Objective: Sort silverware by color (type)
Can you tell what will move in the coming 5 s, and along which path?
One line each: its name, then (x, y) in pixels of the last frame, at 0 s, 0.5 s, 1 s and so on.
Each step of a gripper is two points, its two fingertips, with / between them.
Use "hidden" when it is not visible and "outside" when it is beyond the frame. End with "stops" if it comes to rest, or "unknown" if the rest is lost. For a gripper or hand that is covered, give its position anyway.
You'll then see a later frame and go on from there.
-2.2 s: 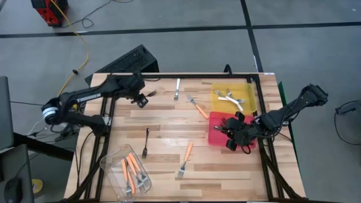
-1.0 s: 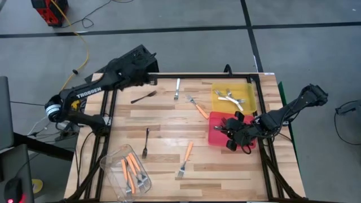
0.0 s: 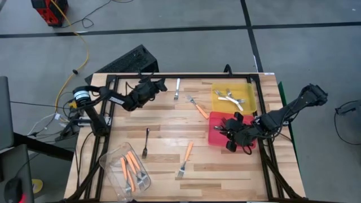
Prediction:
robot's left gripper: (165, 78)/(165, 78) (170, 83)/(170, 83) (151, 63)/(151, 63) (147, 79)/(147, 79) (147, 86)/(147, 86) (150, 85)/(150, 85) (154, 87)/(154, 87) (151, 91)/(151, 91) (137, 93)/(137, 93) (133, 97)/(133, 97) (132, 94)/(132, 94)
robot's right gripper: (220, 133)/(220, 130) (220, 133)/(220, 131) (220, 133)/(221, 130) (219, 134)/(220, 131) (219, 133)/(220, 130) (219, 133)/(220, 130) (219, 131)/(220, 129) (189, 126)/(190, 123) (164, 116)/(165, 113) (153, 107)/(154, 100) (156, 93)/(160, 88)

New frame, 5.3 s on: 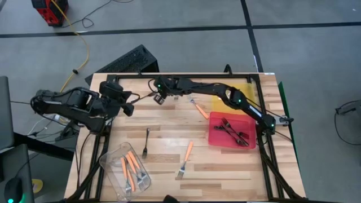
black fork: (144, 97) (144, 97) (144, 97) (144, 97) (144, 97) (144, 97) (145, 98) hidden hidden (164, 118) (164, 118)
robot's left gripper: (131, 92)/(131, 92) (127, 84)/(127, 84) (131, 92)/(131, 92) (143, 93)/(143, 93) (151, 91)/(151, 91) (147, 89)/(147, 89) (144, 95)/(144, 95) (164, 110)/(164, 110) (158, 117)/(158, 117) (148, 124)/(148, 124) (143, 130)/(143, 130)
robot's right gripper: (160, 90)/(162, 89) (174, 94)/(174, 94) (193, 86)/(194, 85) (201, 90)/(201, 89) (202, 93)/(202, 92) (202, 94)/(203, 93) (203, 97)/(203, 97) (202, 99)/(202, 99) (202, 100)/(202, 99) stops

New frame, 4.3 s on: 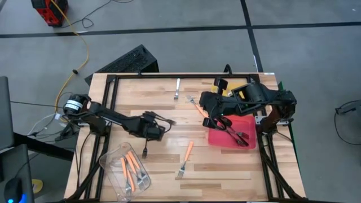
black fork: (146, 143) (146, 143) (146, 143) (164, 146) (174, 148) stops
robot's left gripper: (154, 123)/(154, 123) (143, 128)/(143, 128) (145, 133)/(145, 133) (169, 135)/(169, 135) (163, 124)/(163, 124) (139, 119)/(140, 120) (132, 122)/(137, 129) (127, 127)/(131, 136) (126, 127)/(128, 137) (126, 125)/(129, 135) (127, 124)/(130, 134)
robot's right gripper: (201, 101)/(202, 100) (202, 102)/(202, 101) (202, 102)/(202, 101) (202, 103)/(202, 102) (202, 94)/(203, 93) (187, 96)/(188, 91) (163, 126)/(163, 120) (168, 121)/(168, 116) (189, 115)/(188, 110) (190, 109)/(191, 104) (172, 116)/(173, 111)

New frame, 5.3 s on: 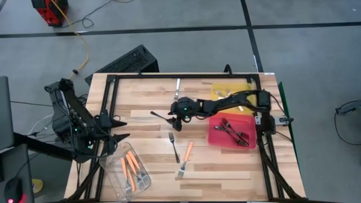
black fork: (164, 118) (164, 118) (164, 118) (164, 117) (161, 116) (157, 115) (159, 112) (176, 108) (195, 108) (214, 114) (223, 121)
robot's right gripper: (166, 120)/(168, 114) (162, 119)/(165, 112) (165, 119)/(167, 114) (167, 118)/(167, 118) (166, 117)/(166, 117) (159, 115)/(159, 115) (163, 112)/(163, 111) (177, 110)/(178, 110) (198, 110)/(198, 109) (219, 115)/(220, 115) (231, 125)/(231, 125)

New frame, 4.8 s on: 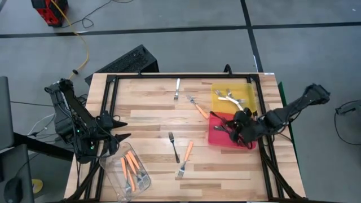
black fork: (221, 119) (226, 123) (230, 127) (229, 127) stops
robot's left gripper: (127, 124)/(131, 133) (128, 123)/(131, 132) (129, 120)/(133, 128) (130, 116)/(135, 124) (134, 113)/(139, 121) (135, 112)/(140, 120) (137, 112)/(142, 121) (137, 114)/(142, 123) (148, 124)/(150, 134) (149, 127)/(151, 137) (149, 132)/(149, 143)
robot's right gripper: (226, 122)/(226, 122) (233, 129)/(233, 129) (236, 131)/(236, 130) (236, 130)/(237, 130) (236, 131)/(237, 131) (235, 133)/(236, 132) (234, 135)/(237, 131) (231, 137)/(234, 133) (213, 141)/(214, 136) (194, 155)/(194, 148) (186, 166)/(182, 157)

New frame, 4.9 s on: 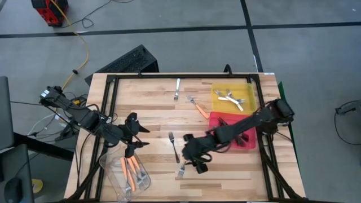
orange-handled fork: (186, 160) (186, 160) (186, 160) (186, 159) (186, 157) (187, 154) (189, 148) (174, 141) (162, 141) (156, 147) (151, 156)
robot's left gripper: (150, 132)/(149, 142) (149, 131)/(149, 142) (149, 131)/(149, 142) (149, 131)/(149, 142) (149, 131)/(149, 142) (149, 131)/(149, 142) (149, 132)/(149, 142) (150, 129)/(151, 140) (147, 124)/(147, 135) (139, 116)/(139, 127) (139, 115)/(139, 126)
robot's right gripper: (186, 165)/(183, 157) (188, 166)/(183, 159) (186, 164)/(181, 157) (188, 163)/(183, 157) (189, 159)/(186, 155) (188, 158)/(187, 156) (190, 154)/(189, 152) (176, 141)/(175, 139) (162, 141)/(161, 139) (150, 154)/(149, 152) (144, 163)/(142, 161)

